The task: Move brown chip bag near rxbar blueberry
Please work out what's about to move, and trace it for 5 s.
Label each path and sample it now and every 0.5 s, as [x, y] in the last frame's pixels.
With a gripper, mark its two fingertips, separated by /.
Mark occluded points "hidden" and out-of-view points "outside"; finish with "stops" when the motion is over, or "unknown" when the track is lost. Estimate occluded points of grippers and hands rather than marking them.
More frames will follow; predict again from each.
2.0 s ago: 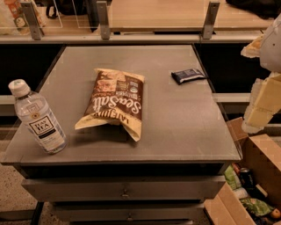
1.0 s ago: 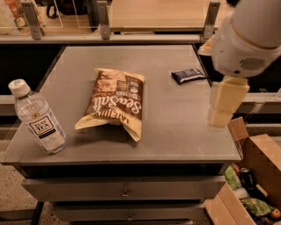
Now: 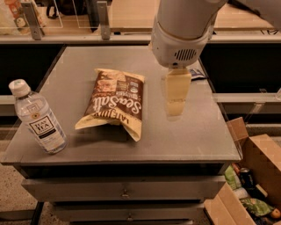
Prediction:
robot gripper with yellow fingers: [173, 119]/[151, 48] [172, 115]/[146, 45] [162, 110]/[133, 45] [149, 108]/[120, 46] [148, 106]/[117, 47] [151, 103]/[114, 49] [151, 101]/[112, 52] [151, 104]/[108, 60] [150, 108]/[106, 67] [148, 113]/[104, 74] [145, 114]/[105, 78]

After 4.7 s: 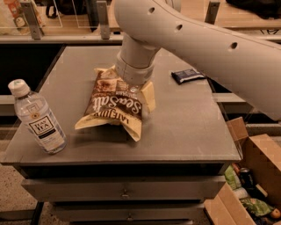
brown chip bag: [115, 102] [114, 102] [114, 102] [114, 101] [114, 98] [116, 93] [122, 85] [122, 74] [120, 65] [126, 58] [131, 56]
robot gripper with yellow fingers: [148, 115]/[103, 76] [144, 113]/[106, 79] [140, 111]/[109, 81] [137, 108]/[112, 83] [134, 102]/[116, 84] [136, 94]/[121, 78] [141, 83]/[126, 66] [141, 72]/[125, 53] [139, 62]/[123, 43] [144, 56]/[129, 38] [150, 56]/[136, 38]

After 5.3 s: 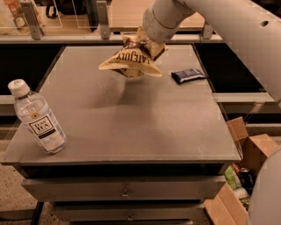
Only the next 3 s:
brown chip bag: [134, 57] [132, 60] [135, 61] [140, 60] [148, 60] [151, 62] [151, 65]
robot gripper with yellow fingers: [152, 57]/[139, 40] [149, 62]/[137, 45] [152, 63]/[140, 47] [158, 63]/[146, 46] [165, 63]/[153, 45] [170, 64]/[156, 45] [172, 65]/[154, 44]

